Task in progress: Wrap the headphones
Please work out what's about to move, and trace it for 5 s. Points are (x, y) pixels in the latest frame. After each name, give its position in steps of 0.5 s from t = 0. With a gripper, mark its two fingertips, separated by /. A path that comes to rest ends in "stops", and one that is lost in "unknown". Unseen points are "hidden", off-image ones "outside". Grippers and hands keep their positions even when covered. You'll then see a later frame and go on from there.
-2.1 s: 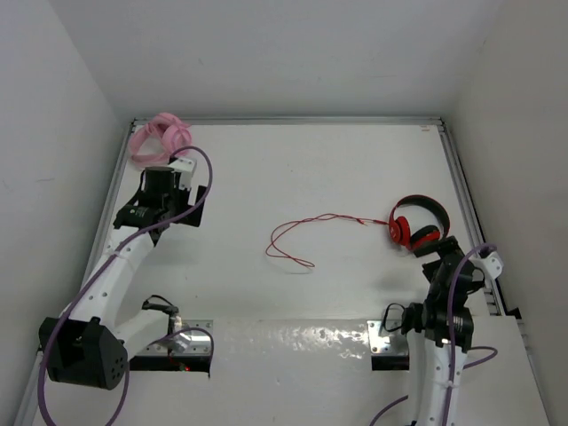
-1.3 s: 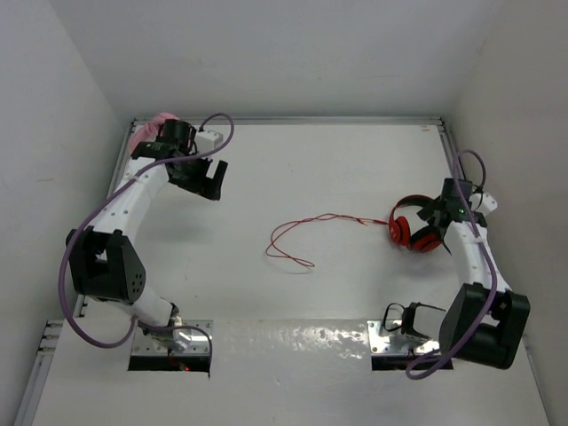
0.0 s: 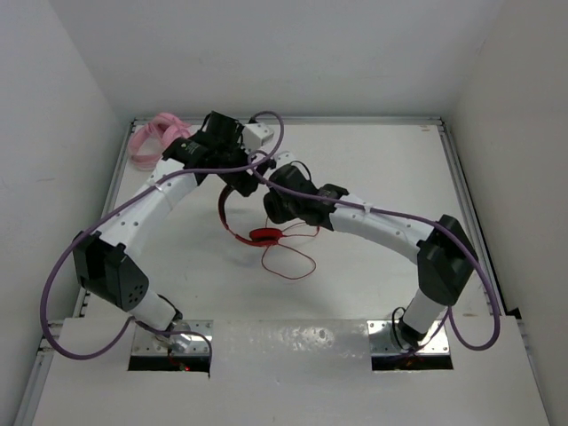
red headphones with cable: (255, 211) (251, 204) (254, 205) (256, 203) (252, 202) (237, 137) (212, 89) (212, 88) (222, 106) (249, 150) (265, 174)
robot's left gripper: (234, 168)/(255, 188) (226, 175)/(238, 184) (223, 176)/(238, 186) (227, 180)/(234, 185) (228, 185)/(230, 186) (209, 142)/(211, 142) (188, 104)/(189, 103) (187, 102)/(189, 101) (191, 121)/(192, 120) (222, 152)/(224, 152) (235, 156)/(237, 157)
robot's right gripper: (281, 208)/(290, 204) (276, 203)/(285, 199) (280, 202)/(289, 198) (283, 200)/(293, 196) (269, 202)/(297, 186) (309, 169)/(340, 148) (273, 189)/(296, 174) (250, 200)/(262, 195) (235, 220)/(236, 219) (214, 182)/(215, 182) (280, 153)/(280, 152)

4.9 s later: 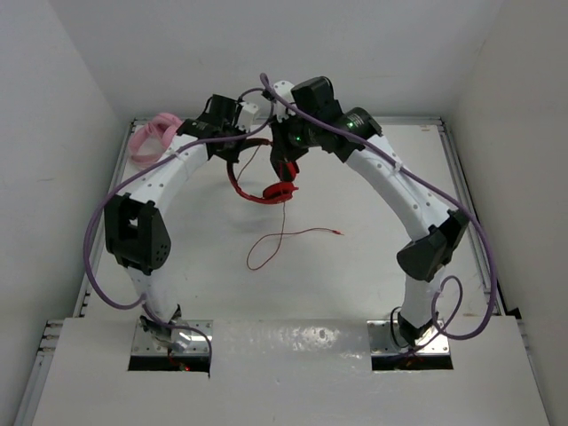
red headphones with cable: (264, 172) (269, 179) (278, 187) (290, 190) (288, 183) (289, 192) (288, 200) (292, 187) (296, 148) (296, 127) (293, 112)
robot's left gripper: (234, 156)/(236, 157) (239, 161)/(241, 162) (258, 168)/(260, 170) (270, 172)/(271, 174) (262, 171)/(264, 171) (267, 177)/(269, 178) (273, 183)/(274, 184) (273, 173)/(275, 174) (274, 121)/(276, 122) (270, 114)/(272, 115) (263, 101)/(265, 101)
robot's right gripper: (273, 155)/(273, 155) (318, 128)/(319, 127) (315, 117)/(316, 116) (302, 133)/(302, 132) (287, 141)/(288, 141) (317, 127)/(318, 126) (320, 133)/(320, 133) (323, 158)/(324, 158) (288, 178)/(304, 174) (285, 200)/(300, 197) (283, 214)/(301, 212)

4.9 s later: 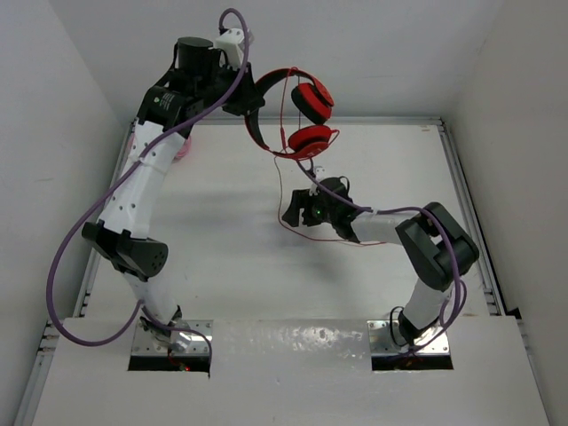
red headphones with cable: (292, 114) (292, 104) (251, 78) (225, 77) (228, 123) (273, 156) (298, 165) (311, 148) (315, 137) (315, 128) (314, 119)
robot's left gripper: (263, 101)/(265, 101) (263, 94)/(265, 94) (227, 83)/(229, 83) (186, 84)/(188, 83) (181, 104)/(184, 104) (250, 136)/(251, 138) (284, 141)/(285, 143) (289, 131)/(291, 133) (295, 112)/(297, 114) (292, 104)/(294, 105) (288, 95)/(290, 96)
robot's right gripper: (284, 217)/(302, 214) (275, 198)/(291, 199) (272, 209)/(273, 209) (252, 239)/(252, 239) (256, 222)/(257, 221) (324, 107)/(324, 107) (357, 105)/(358, 105) (349, 118)/(351, 118) (297, 158)/(298, 158) (291, 165)/(301, 165) (300, 177)/(309, 178)

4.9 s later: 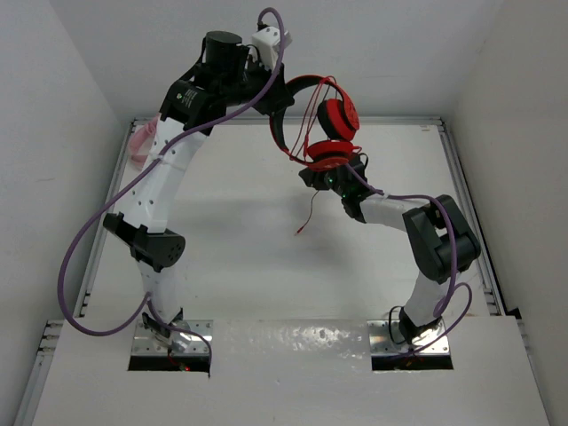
red headphones with cable: (316, 123) (304, 100) (249, 90) (223, 104) (258, 152) (288, 174) (293, 163) (288, 156) (282, 150) (276, 145) (275, 147)
robot's left gripper: (291, 98)/(293, 100) (273, 86)/(276, 86) (203, 97)/(205, 96) (182, 94)/(184, 94) (242, 140)/(244, 142) (273, 146)/(275, 147) (277, 138)/(278, 139) (264, 121)/(266, 121) (252, 118)/(254, 119) (254, 119)/(256, 120) (249, 121)/(252, 123)
robot's right gripper: (301, 173)/(307, 173) (302, 187)/(302, 187) (248, 225)/(248, 224) (244, 224)/(245, 224) (299, 119)/(300, 118) (339, 95)/(340, 95) (346, 131)/(346, 130) (307, 162)/(308, 162) (306, 174)/(307, 174) (310, 172)/(310, 172) (312, 175)/(312, 175)

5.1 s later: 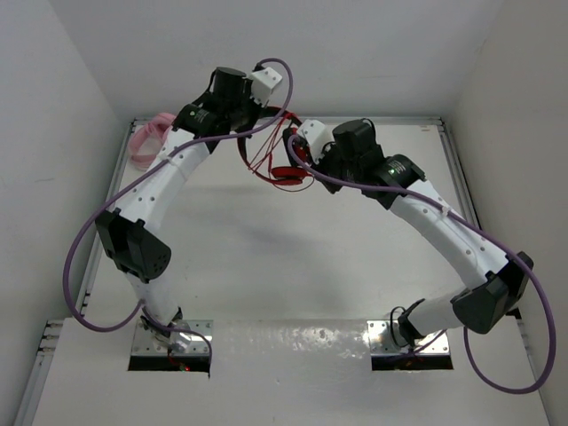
red headphones with cable: (275, 147) (277, 153) (269, 151) (276, 169) (276, 185) (284, 193) (291, 226) (283, 221) (285, 197) (289, 176) (289, 170)
robot's left gripper: (250, 119)/(252, 121) (256, 123)/(258, 125) (250, 118)/(253, 120) (254, 148)/(257, 150) (253, 157)/(256, 160) (260, 173)/(262, 176) (270, 207)/(272, 208) (260, 202)/(262, 203) (266, 172)/(267, 174) (277, 139)/(278, 142) (276, 139)/(278, 141)
robot's right gripper: (316, 176)/(316, 176) (311, 189)/(311, 188) (301, 192)/(301, 191) (307, 189)/(308, 189) (314, 189)/(314, 189) (320, 184)/(321, 183) (311, 178)/(315, 177) (333, 176)/(343, 175) (331, 195)/(353, 182) (327, 206)/(344, 188) (331, 200)/(348, 180)

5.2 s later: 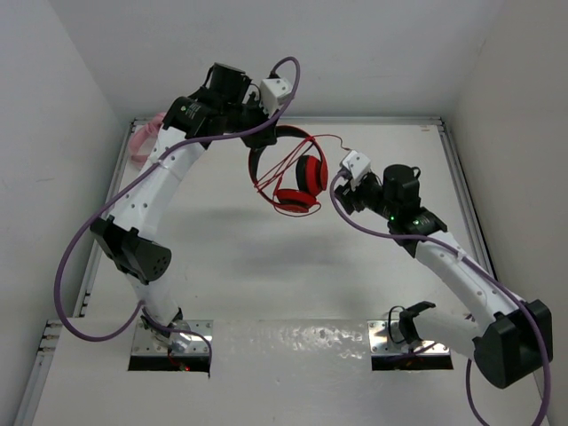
red headphones with cable: (289, 170) (290, 170) (291, 168) (292, 167) (293, 162) (288, 142) (277, 154) (282, 168) (287, 180) (293, 187) (293, 185)
robot's left gripper: (276, 139)/(278, 141) (276, 139)/(278, 141) (277, 137)/(279, 139) (277, 137)/(279, 139) (280, 135)/(282, 137) (264, 123)/(266, 124) (253, 128)/(255, 129) (265, 142)/(267, 144) (274, 150)/(275, 153) (277, 164)/(279, 166) (285, 174)/(287, 175)
robot's right gripper: (333, 191)/(345, 177) (337, 177)/(361, 158) (334, 174)/(351, 159) (331, 169)/(345, 156) (333, 160)/(334, 159) (314, 189)/(314, 188) (318, 203)/(319, 202) (320, 195)/(320, 194) (321, 173)/(322, 172) (328, 169)/(329, 168) (335, 181)/(343, 173)

